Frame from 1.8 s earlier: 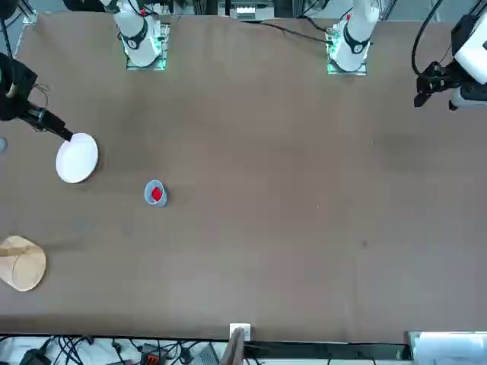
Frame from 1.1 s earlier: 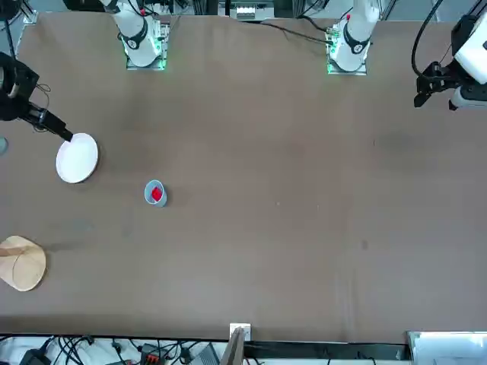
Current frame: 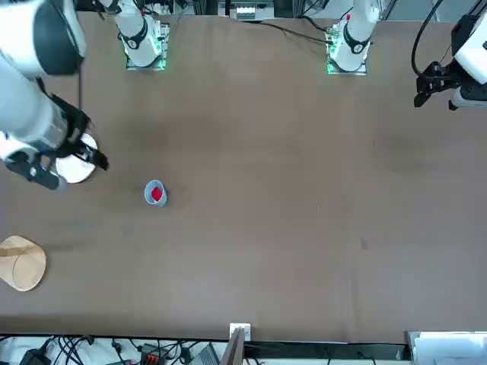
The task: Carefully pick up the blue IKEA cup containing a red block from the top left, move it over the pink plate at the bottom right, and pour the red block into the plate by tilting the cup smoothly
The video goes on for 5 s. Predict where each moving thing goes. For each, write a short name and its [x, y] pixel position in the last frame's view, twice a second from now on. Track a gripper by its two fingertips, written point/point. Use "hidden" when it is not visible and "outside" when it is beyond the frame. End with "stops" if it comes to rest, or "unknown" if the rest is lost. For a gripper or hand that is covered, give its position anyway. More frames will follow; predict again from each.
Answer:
left gripper: [104, 170]/[108, 163] [122, 205]/[128, 198] [137, 218]/[142, 211] [152, 216]/[157, 210] [162, 213]/[166, 207] [165, 210]/[169, 203] [166, 207]/[170, 201] [168, 206]/[172, 199] [172, 205]/[175, 197] stops

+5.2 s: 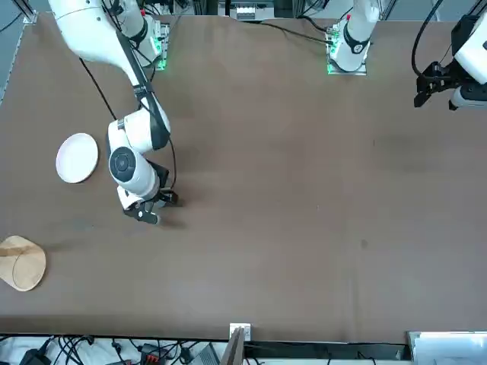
blue cup: [155, 193] [155, 193] [155, 194] [154, 194] [144, 190] [122, 176] [100, 161] [80, 153] [70, 150] [64, 148] [75, 154]
red block: hidden hidden hidden hidden hidden hidden [97, 160] [77, 151] hidden hidden hidden
left gripper: [174, 203]/[177, 196] [170, 203]/[173, 196] [167, 201]/[170, 194] [166, 199]/[169, 193] [156, 194]/[158, 188] [130, 176]/[132, 171] [109, 160]/[111, 154] [89, 151]/[90, 146] [78, 147]/[80, 142] [72, 144]/[73, 139] [81, 147]/[82, 142]

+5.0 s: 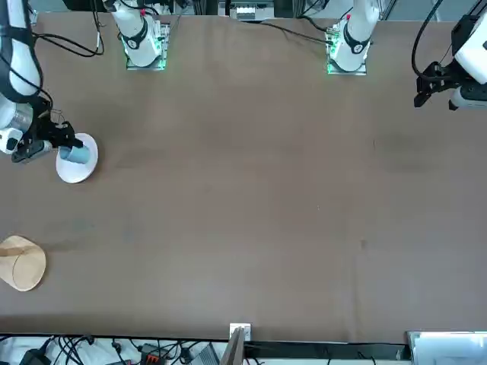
blue cup: [75, 154] [75, 150] [77, 145] [76, 144] [79, 146] [80, 141] [77, 137] [75, 133] [75, 132] [75, 130] [73, 127]
left gripper: [81, 147]/[82, 142] [77, 141]/[78, 137] [76, 135]/[77, 130] [73, 134]/[74, 129] [75, 136]/[76, 130] [75, 130]/[77, 125] [71, 126]/[73, 121] [68, 123]/[69, 117] [68, 121]/[70, 116] [68, 120]/[71, 114] [66, 116]/[68, 111]

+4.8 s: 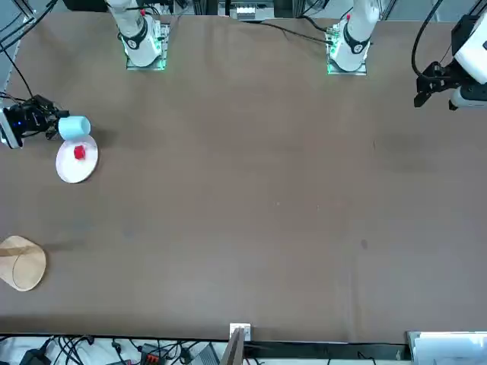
blue cup: [74, 127] [72, 126] [75, 146] [80, 158] [87, 167] [98, 173] [115, 175] [132, 177] [144, 182] [149, 185] [149, 187]
red block: [79, 152] [81, 162] [81, 162] hidden hidden [81, 162] hidden hidden hidden hidden [81, 162]
left gripper: [67, 117]/[69, 112] [65, 116]/[66, 110] [68, 136]/[70, 131] [75, 150]/[77, 145] [84, 164]/[87, 158] [98, 175]/[101, 170] [116, 182]/[119, 177] [133, 189]/[136, 183] [146, 195]/[149, 189] [152, 200]/[156, 194] [151, 204]/[155, 197]

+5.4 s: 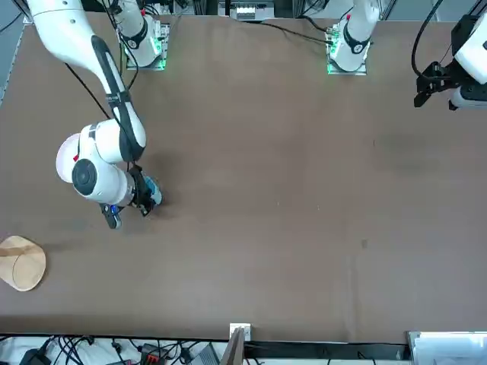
left gripper: [151, 208]/[155, 201] [149, 211]/[155, 203] [144, 219]/[152, 211] [139, 225]/[147, 217] [131, 224]/[137, 217] [111, 216]/[114, 209] [86, 192]/[89, 186] [72, 163]/[74, 157] [63, 148]/[66, 141] [56, 141]/[59, 135] [59, 137]/[62, 130]

